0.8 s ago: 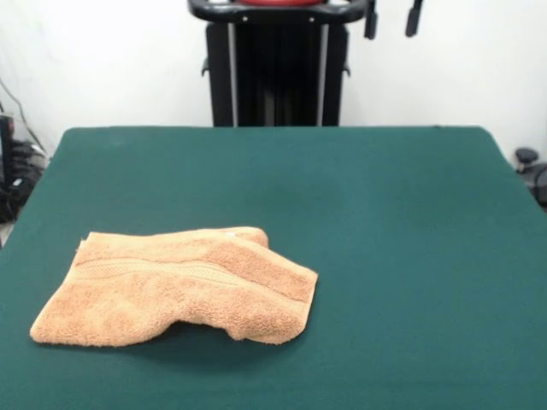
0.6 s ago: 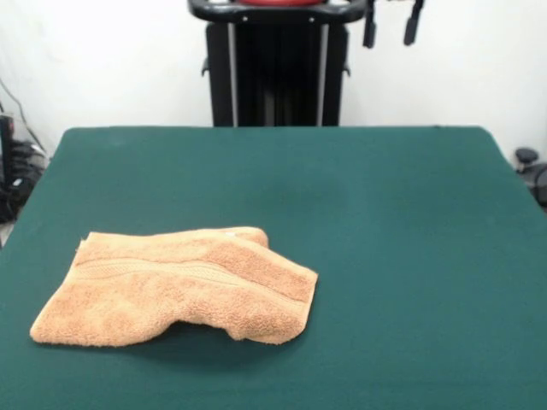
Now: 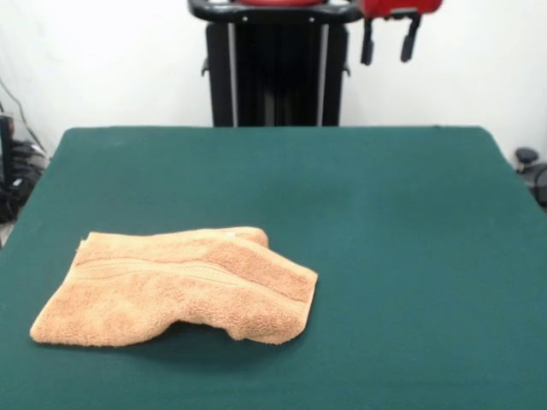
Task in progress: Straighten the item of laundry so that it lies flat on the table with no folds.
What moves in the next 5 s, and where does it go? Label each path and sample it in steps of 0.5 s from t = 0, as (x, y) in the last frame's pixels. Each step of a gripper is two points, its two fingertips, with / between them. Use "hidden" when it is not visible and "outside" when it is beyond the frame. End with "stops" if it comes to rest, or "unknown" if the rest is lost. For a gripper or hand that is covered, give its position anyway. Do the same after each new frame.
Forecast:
gripper: (404, 62)/(375, 64) (400, 78)/(372, 80) (397, 88)/(368, 91) (390, 87)/(360, 89) (376, 70)/(347, 72) (372, 65)/(344, 66) (373, 70)/(344, 71) (375, 91)/(344, 92) (382, 114)/(352, 115) (391, 144)/(361, 146) (393, 180)/(362, 182)

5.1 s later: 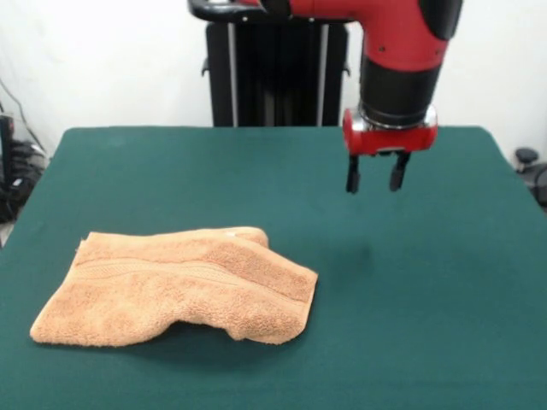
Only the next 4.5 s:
gripper: (392, 187)/(361, 189) (397, 205)/(365, 204) (402, 225)/(369, 223) (365, 256)/(330, 252) (356, 262)/(322, 258) (365, 262)/(331, 259) (371, 264)/(337, 261) (374, 269)/(340, 268) (362, 255)/(328, 256) (370, 235)/(337, 239)

